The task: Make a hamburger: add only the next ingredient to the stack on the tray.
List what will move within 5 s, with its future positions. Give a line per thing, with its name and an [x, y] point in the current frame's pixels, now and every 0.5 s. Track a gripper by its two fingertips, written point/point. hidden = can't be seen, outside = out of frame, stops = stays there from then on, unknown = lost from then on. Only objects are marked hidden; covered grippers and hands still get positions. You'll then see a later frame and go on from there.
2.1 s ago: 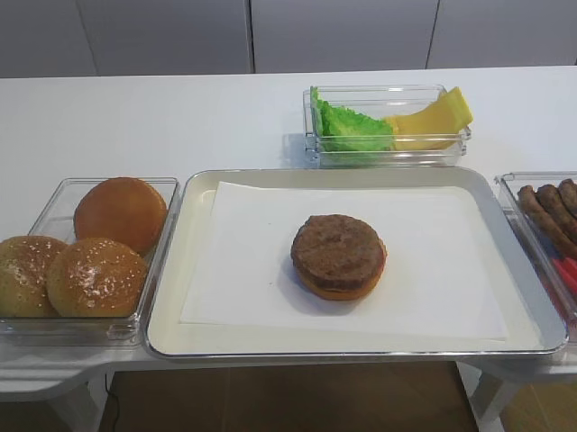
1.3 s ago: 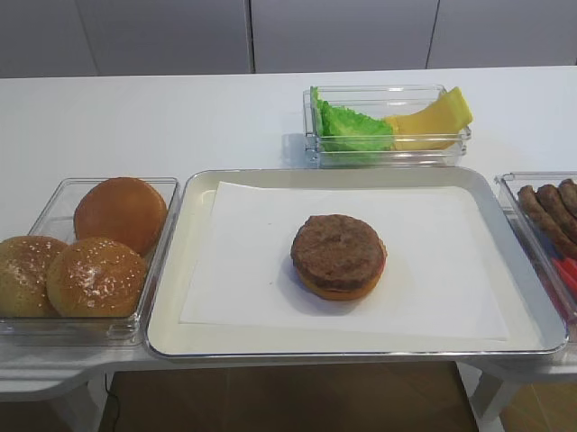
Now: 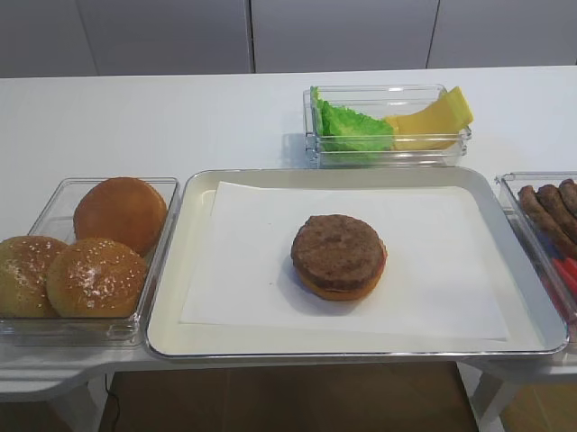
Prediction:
black robot gripper: outside outside [500, 80]/[544, 82] [485, 94]/[519, 97] [469, 108]/[495, 113] [457, 120]/[475, 126] [459, 126]/[470, 129] stops

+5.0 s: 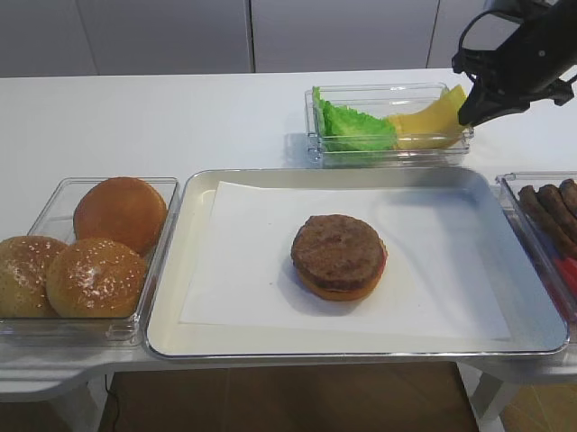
black robot gripper: [461, 123]/[471, 125] [463, 122]/[473, 124] [462, 125]/[472, 127] [461, 126]/[473, 129] [462, 127]/[473, 130] [463, 128]/[472, 130] [462, 126]/[475, 130] [460, 123]/[474, 127] [462, 122]/[473, 125] [466, 115]/[474, 117] [470, 105]/[476, 106]

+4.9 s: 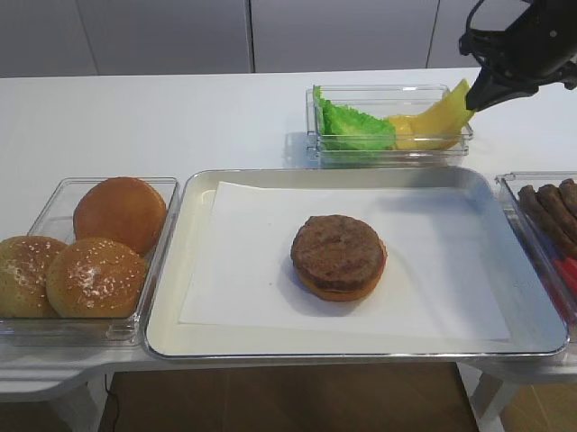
yellow cheese slice: [444, 115] [453, 103] [462, 91] [433, 98] [378, 118] [323, 138] [302, 163] [300, 172] [305, 185] [318, 222] [303, 226]
black robot gripper: [469, 108]/[475, 110] [474, 87]/[480, 88] [480, 65]/[486, 67] [447, 66]/[452, 68] [388, 83]/[394, 84] [330, 99]/[336, 101] [306, 123]/[312, 126] [297, 134]/[303, 137] [303, 146]/[310, 148] [319, 183]/[325, 186] [304, 190]/[311, 192]

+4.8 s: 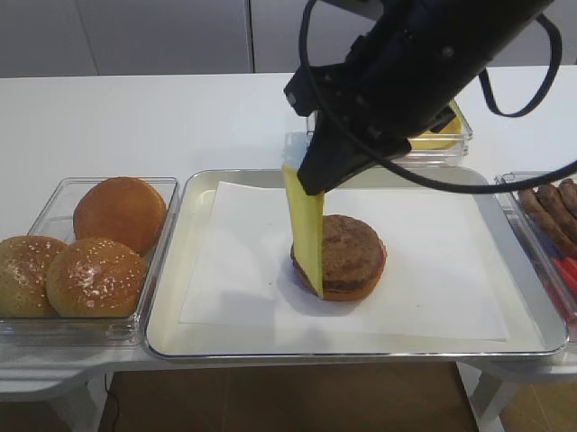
yellow cheese slice: [306, 229] [297, 221] [308, 233] [322, 233] [326, 241] [336, 239] [335, 244] [334, 248] stops
black robot gripper: [307, 191]/[314, 193] [298, 187]/[304, 189] [318, 200]/[325, 203] [346, 200]/[352, 202] [356, 209]/[363, 211] [367, 208]/[374, 210] [369, 217]/[376, 218] [369, 224]/[385, 221] [364, 228]/[408, 213] [424, 194]/[478, 177] outside

